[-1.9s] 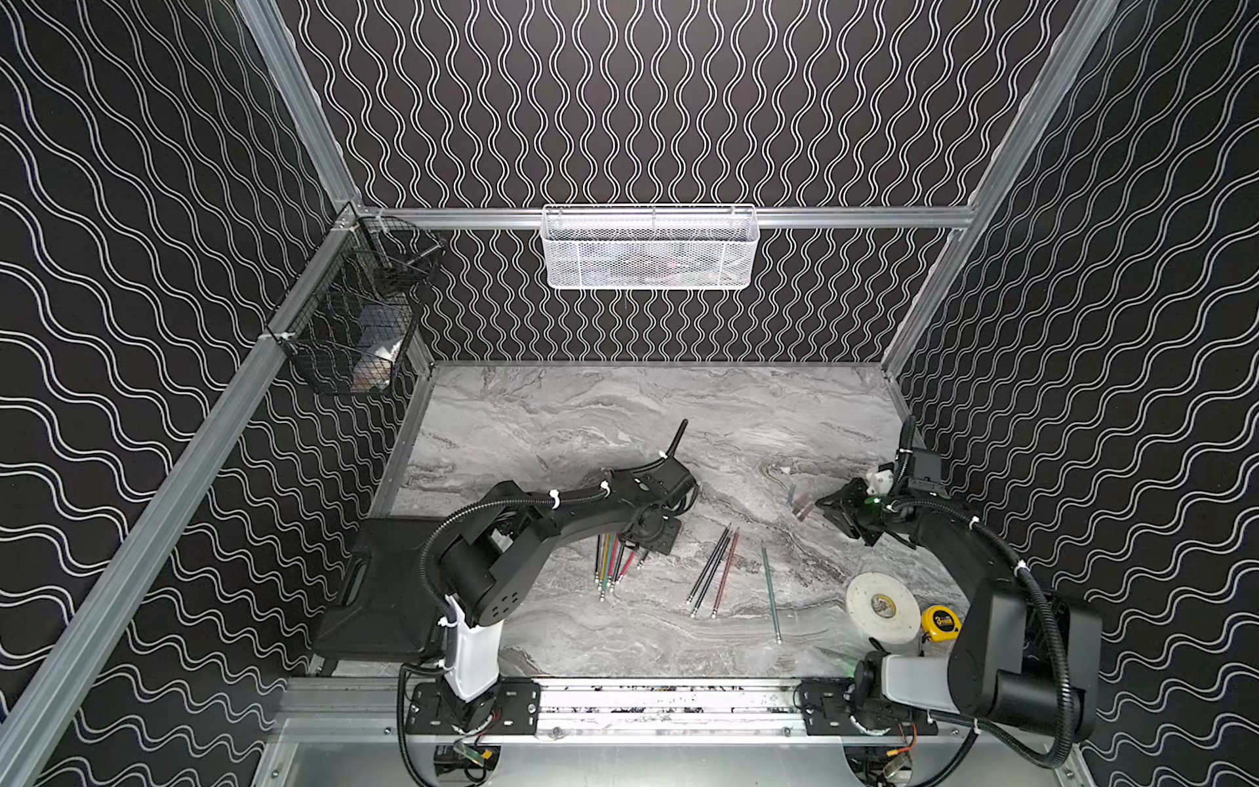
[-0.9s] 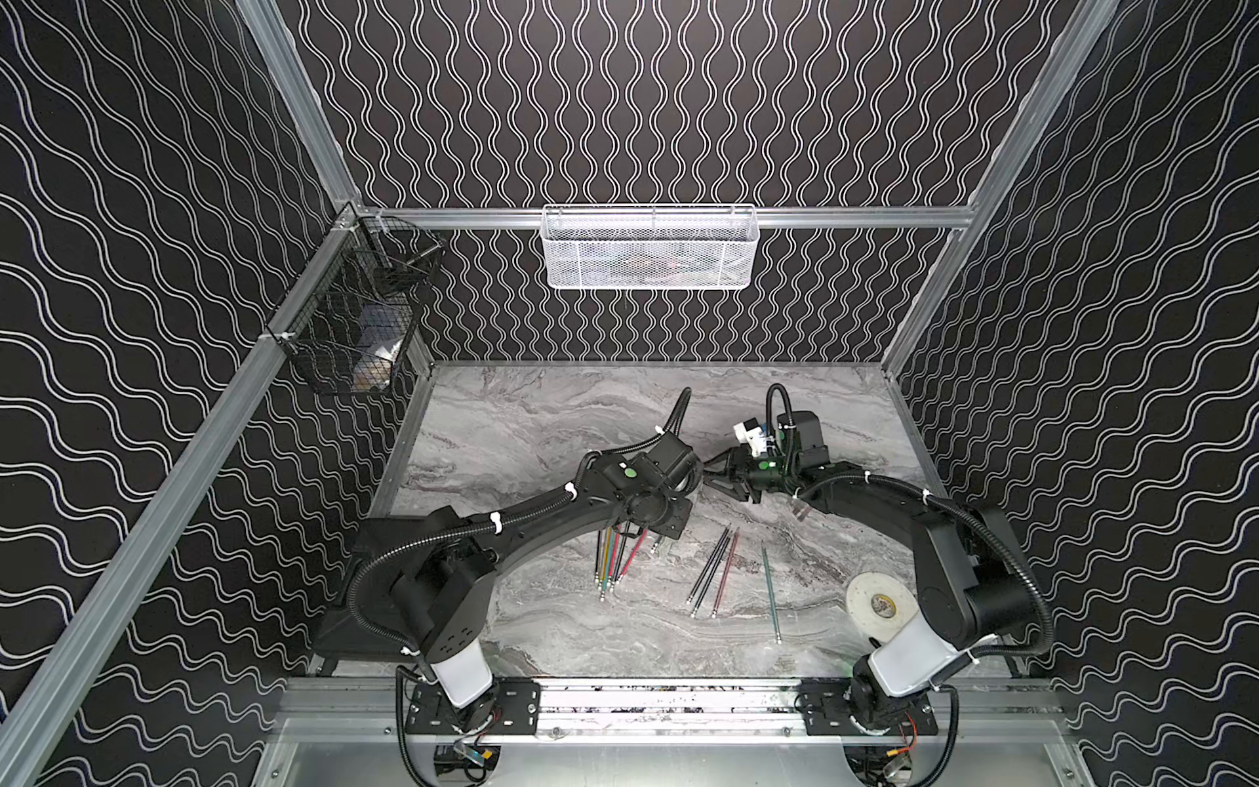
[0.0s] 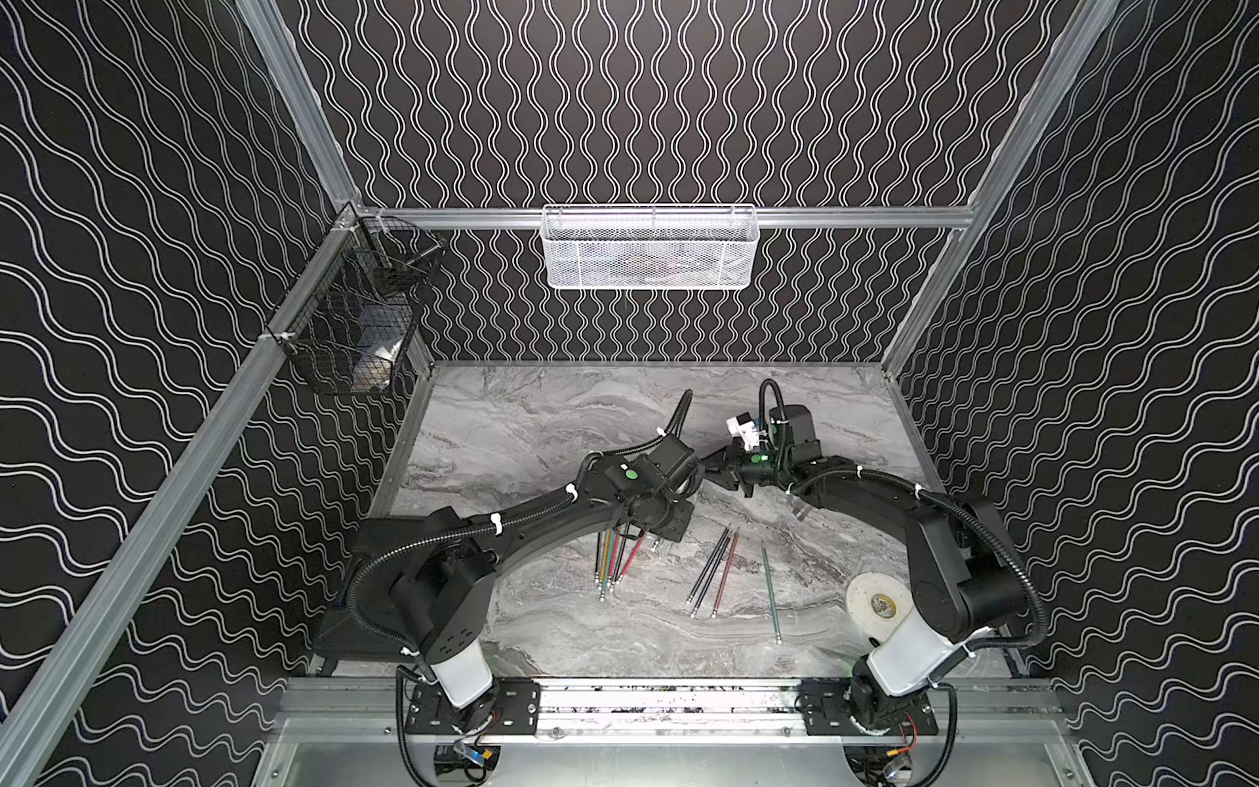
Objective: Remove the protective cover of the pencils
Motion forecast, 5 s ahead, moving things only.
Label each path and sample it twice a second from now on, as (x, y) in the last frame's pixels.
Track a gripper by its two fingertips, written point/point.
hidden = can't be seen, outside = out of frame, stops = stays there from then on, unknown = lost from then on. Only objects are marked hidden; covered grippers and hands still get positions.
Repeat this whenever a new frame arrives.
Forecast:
dark blue pencil: (681, 510) (681, 510) (680, 518) (678, 532) (679, 543) (687, 551) (694, 557) (700, 560) stops
robot's left gripper: (669, 521)/(678, 525) (673, 523)/(675, 524) (674, 524)/(676, 525) (675, 541)/(677, 542) (679, 562)/(682, 563) (685, 570)/(687, 571) (687, 573)/(692, 575) (690, 571)/(695, 573) (691, 569)/(698, 572) (672, 545)/(678, 547) (638, 536)/(650, 541)
robot's right gripper: (692, 468)/(693, 469) (692, 466)/(694, 469) (694, 464)/(695, 464) (752, 433)/(753, 434) (816, 482)/(817, 484) (824, 523)/(826, 525) (819, 524)/(820, 526) (819, 521)/(820, 523) (817, 516)/(821, 523) (815, 512)/(820, 521) (828, 491)/(835, 502)

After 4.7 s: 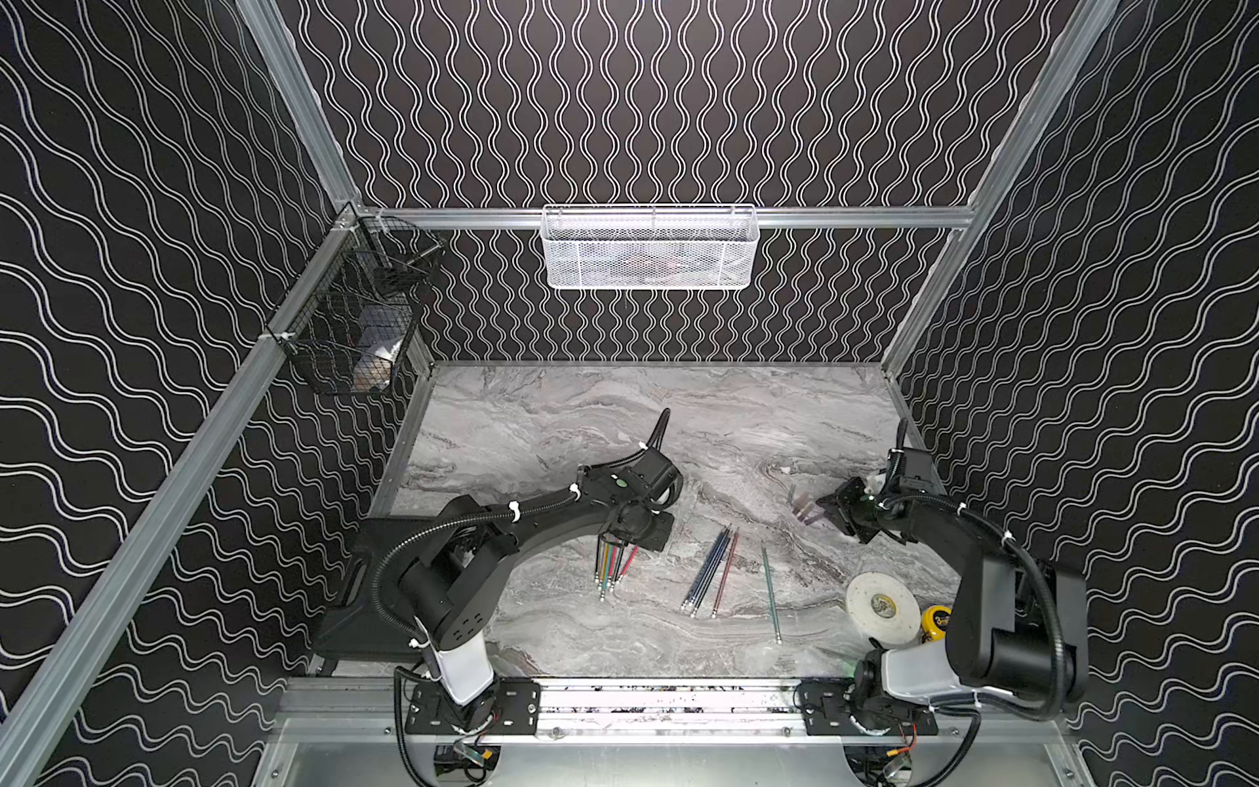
red pencil: (637, 543) (637, 543) (637, 543) hidden hidden hidden (681, 514) stops
robot's left gripper: (652, 536)/(659, 539) (633, 539)/(645, 544) (643, 537)/(646, 538) (651, 526)/(663, 531) (637, 546)/(649, 552) (652, 547)/(652, 547) (669, 535)/(670, 536) (671, 539)/(673, 539) (673, 544)/(675, 544) stops
robot's right gripper: (819, 502)/(825, 512) (829, 493)/(837, 504) (825, 497)/(832, 508) (821, 500)/(829, 511) (820, 501)/(827, 512) (822, 499)/(829, 510) (775, 489)/(785, 498) (717, 467)/(727, 475) (702, 467)/(710, 473) stops

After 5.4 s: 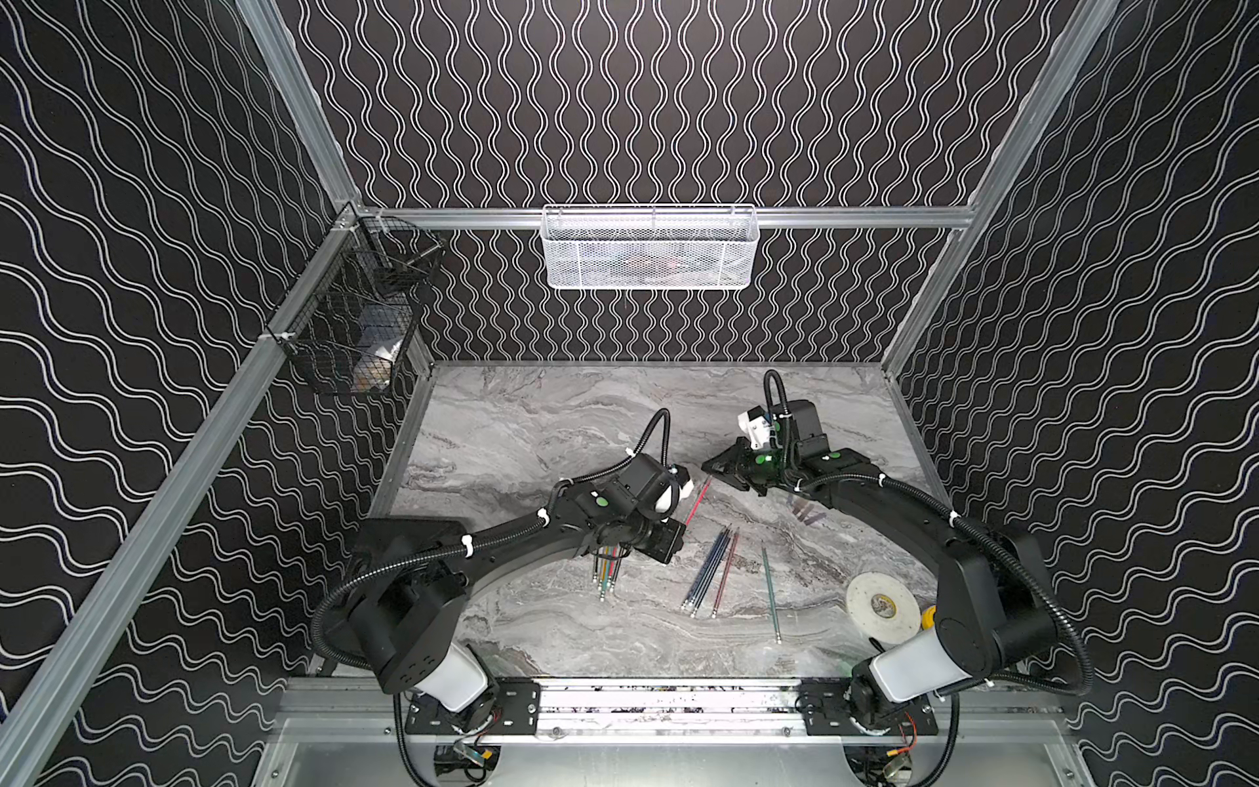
red pencil: (690, 514) (698, 508) (692, 539) (687, 545) (683, 551) (684, 556) (687, 558) stops
robot's left gripper: (679, 545)/(681, 546) (687, 540)/(690, 541) (679, 566)/(681, 567) (674, 567)/(677, 569) (670, 575)/(672, 576) (672, 582)/(674, 583) (674, 584)/(676, 585) (678, 583)/(680, 584) (680, 582)/(682, 583) (678, 580)/(687, 584) (669, 555)/(679, 559)
robot's right gripper: (704, 468)/(706, 469) (717, 460)/(719, 462) (744, 429)/(746, 431) (819, 488)/(820, 490) (827, 523)/(828, 525) (825, 529)/(826, 531) (821, 524)/(823, 527) (819, 520)/(822, 527) (818, 518)/(821, 525) (820, 516)/(824, 524) (799, 518)/(805, 525)

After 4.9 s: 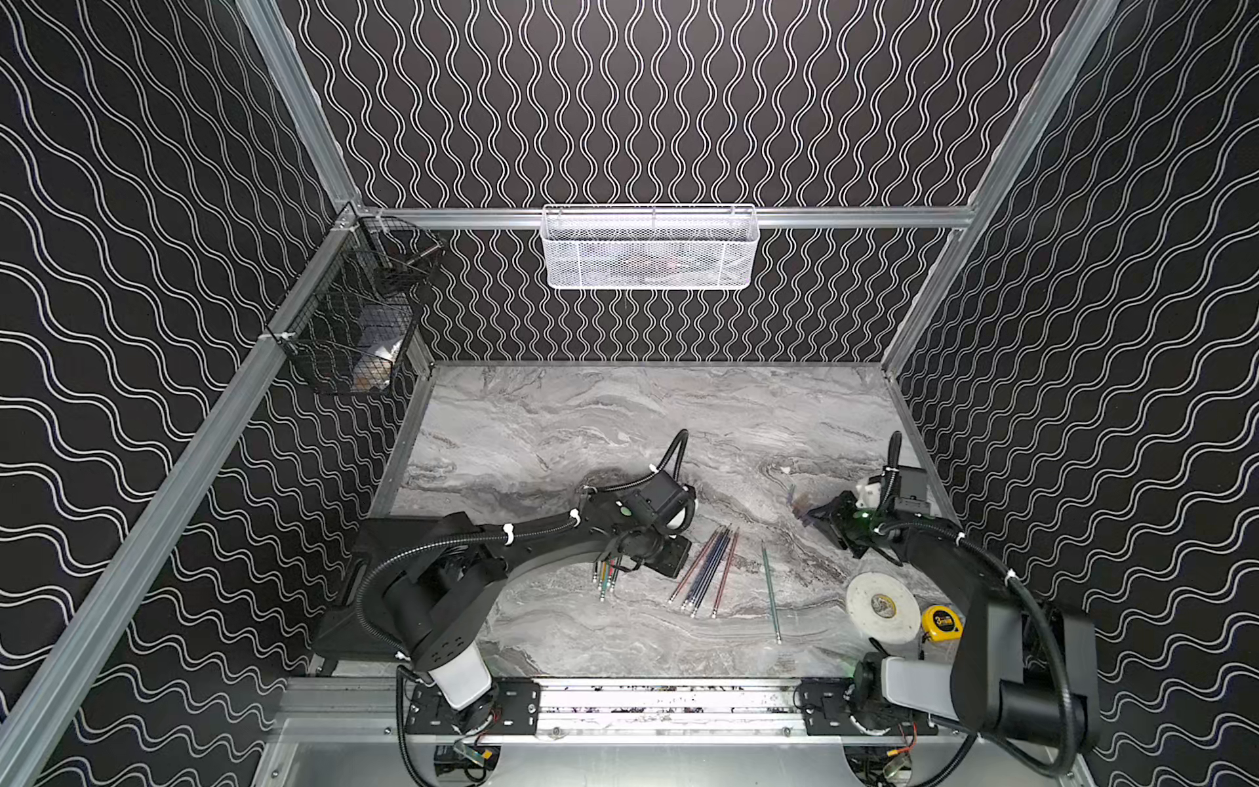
teal pencil: (771, 592) (771, 592) (771, 592) (770, 594) (762, 593) (750, 591) (744, 587) (743, 586) (738, 582) (734, 578) (726, 574)
robot's left gripper: (674, 559)/(683, 563) (630, 532)/(645, 537) (628, 529)/(644, 534) (629, 531)/(645, 537) (624, 536)/(641, 542) (623, 538)/(640, 543) (621, 537)/(638, 542) (607, 550)/(625, 555) (617, 552)/(635, 556) stops
robot's right gripper: (808, 514)/(813, 522) (777, 552)/(785, 561) (764, 581)/(778, 593) (765, 596)/(781, 608) (752, 585)/(766, 598) (740, 572)/(754, 585) (732, 562)/(746, 574) (738, 555)/(753, 566) (743, 586)/(758, 598) (728, 577)/(741, 590) (723, 567)/(735, 580)

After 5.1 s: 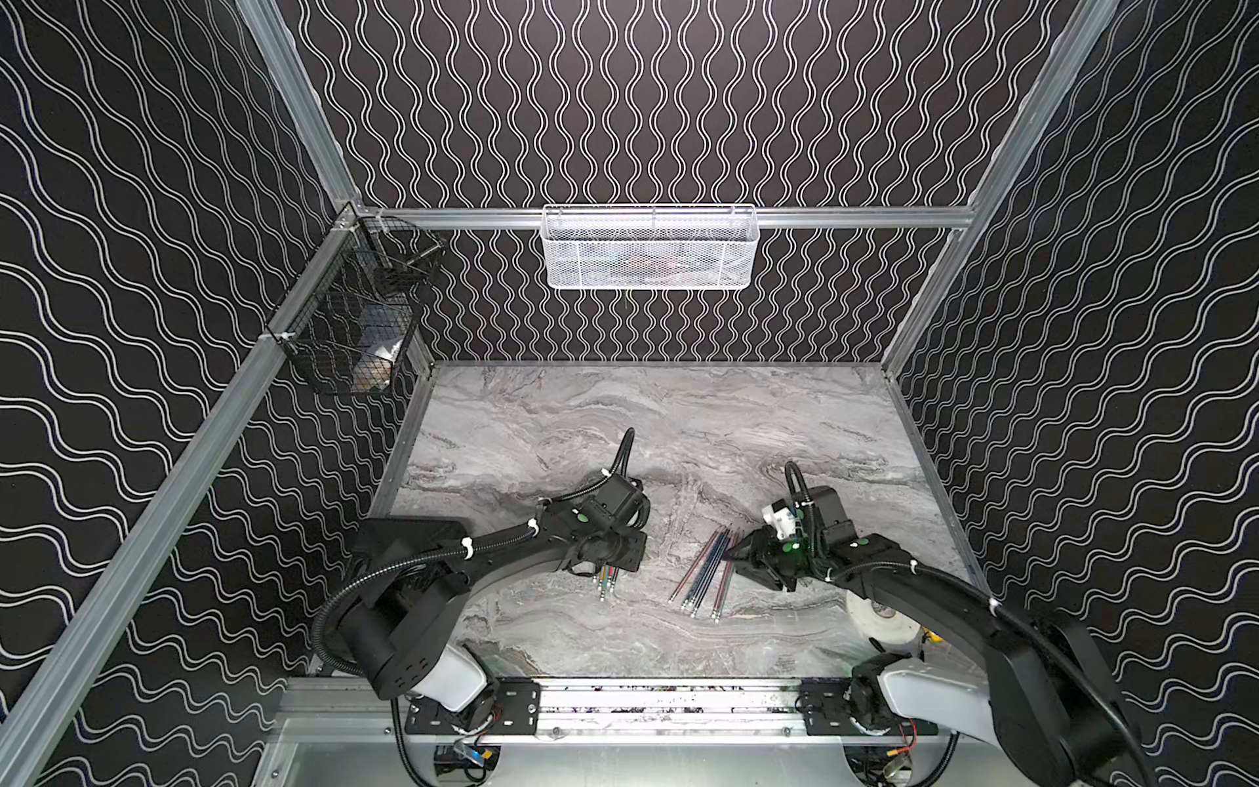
dark grey-blue pencil: (624, 543) (624, 543) (632, 549) (636, 552) (641, 555) (696, 557) stops
translucent blue pencil cap: hidden hidden hidden hidden hidden (724, 523) (730, 523) hidden (801, 449) stops
robot's left gripper: (624, 548)/(641, 554) (623, 548)/(639, 553) (629, 550)/(643, 555) (629, 554)/(639, 558) (640, 556)/(641, 557) (662, 567)/(663, 567) (654, 572)/(661, 576) (657, 570)/(666, 574) (643, 540)/(655, 543) (652, 538)/(663, 539) (658, 538)/(668, 539)
robot's right gripper: (724, 557)/(736, 569) (746, 557)/(761, 567) (749, 565)/(765, 574) (750, 568)/(765, 577) (747, 568)/(762, 577) (722, 542)/(734, 553) (720, 544)/(735, 554) (794, 498)/(814, 514) (821, 439)/(839, 456) (810, 432)/(824, 443) (787, 432)/(803, 442)

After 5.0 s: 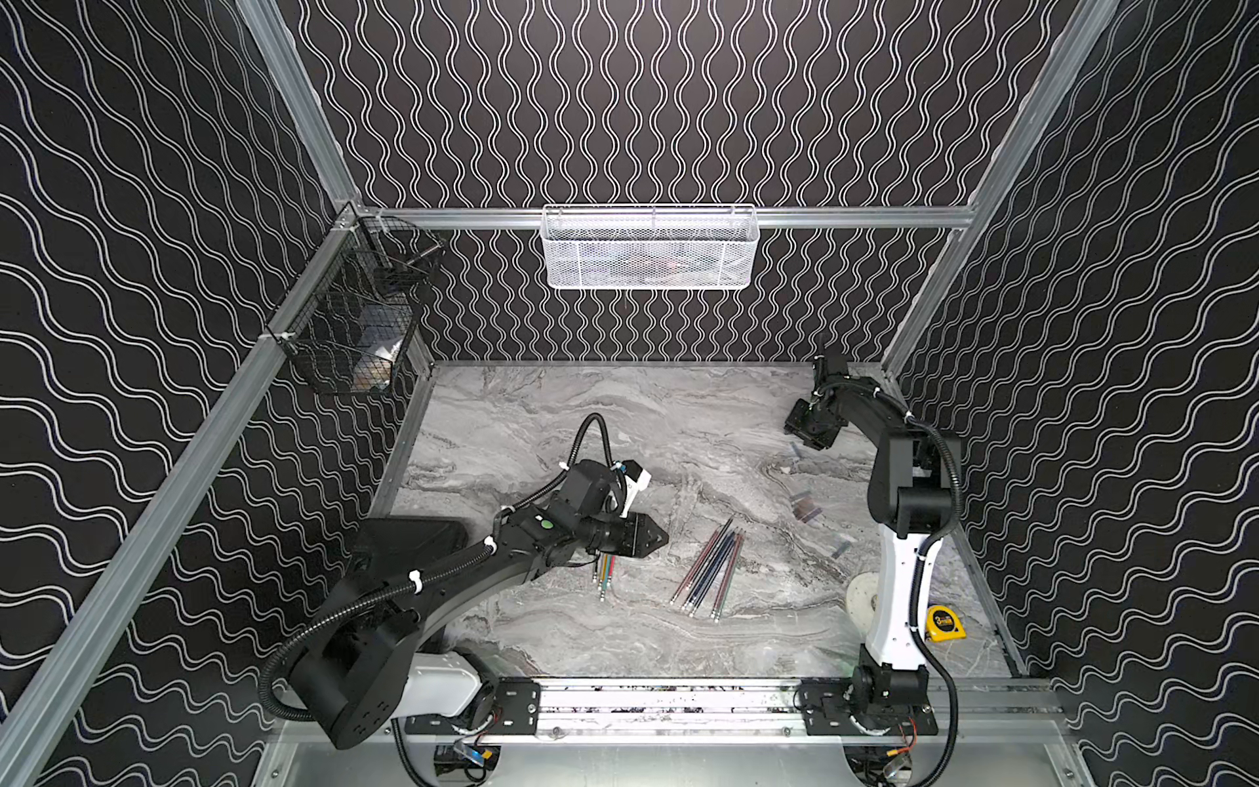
translucent blue pencil cap: (795, 449) hidden hidden hidden (782, 485) (771, 493) (746, 485) (728, 479) (721, 476) (723, 475) hidden
robot's left gripper: (658, 538)/(668, 539) (658, 538)/(668, 539) (658, 538)/(669, 539) (658, 537)/(668, 538) (654, 534)/(665, 536) (631, 523)/(644, 524) (614, 528)/(628, 530) (618, 532)/(630, 535) (623, 533)/(631, 534) (635, 523)/(637, 523) (638, 513)/(640, 514)
robot's right gripper: (787, 432)/(803, 442) (784, 441)/(799, 447) (787, 452)/(794, 455) (783, 472)/(785, 473) (784, 484)/(789, 487) (789, 471)/(805, 480) (788, 507)/(805, 515) (784, 515)/(800, 523) (782, 512)/(799, 520) (781, 511)/(798, 519) (686, 502)/(698, 512)

